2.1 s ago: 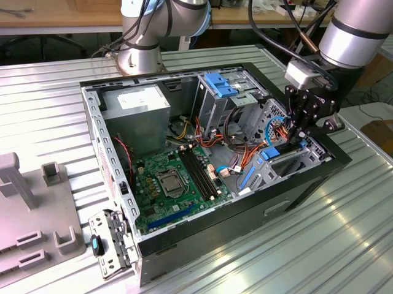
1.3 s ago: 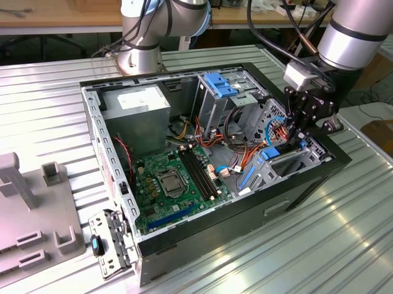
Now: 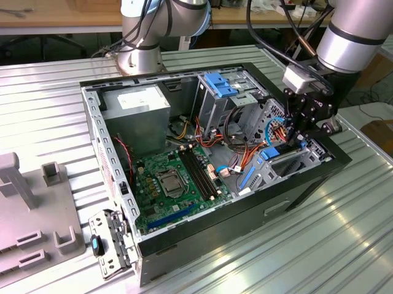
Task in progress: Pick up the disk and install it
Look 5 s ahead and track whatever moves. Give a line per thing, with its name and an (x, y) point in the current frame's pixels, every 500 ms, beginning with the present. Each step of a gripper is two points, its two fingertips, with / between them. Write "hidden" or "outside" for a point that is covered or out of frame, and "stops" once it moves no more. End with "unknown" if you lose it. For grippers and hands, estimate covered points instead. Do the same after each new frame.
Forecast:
gripper: (293, 139)/(295, 142) (297, 131)/(301, 136) (299, 133)/(300, 134) (299, 133)/(299, 133) (299, 133)/(300, 133) (299, 133)/(300, 133) (301, 131)/(301, 131) (301, 129)/(302, 129) (303, 126)/(303, 126) (304, 125)/(304, 125) (306, 122)/(306, 122)

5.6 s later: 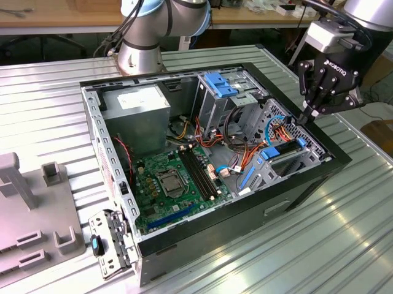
gripper: (307, 120)/(308, 120) (308, 120)/(308, 120) (308, 120)/(308, 120) (307, 120)/(308, 120) (306, 119)/(306, 119) (303, 116)/(307, 120) (297, 110)/(302, 114) (292, 110)/(297, 114) (287, 111)/(292, 115) (282, 113)/(287, 117) (285, 115)/(290, 119)

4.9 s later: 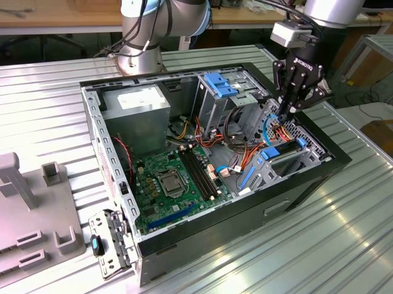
gripper: (284, 115)/(289, 118) (289, 116)/(294, 120) (295, 121)/(301, 124) (295, 121)/(301, 124) (291, 125)/(297, 128) (291, 125)/(296, 128) (293, 125)/(296, 127) (292, 127)/(294, 129) (291, 129)/(294, 130) (291, 128)/(293, 129) (287, 128)/(289, 130)

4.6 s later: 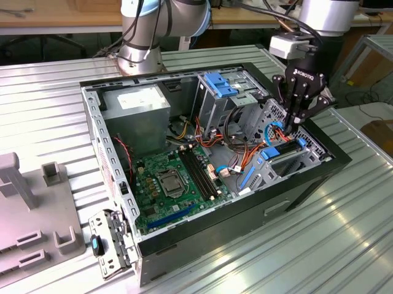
gripper: (291, 128)/(293, 129) (286, 128)/(288, 130) (286, 130)/(289, 132) (289, 134)/(291, 136) (289, 137)/(291, 139) stops

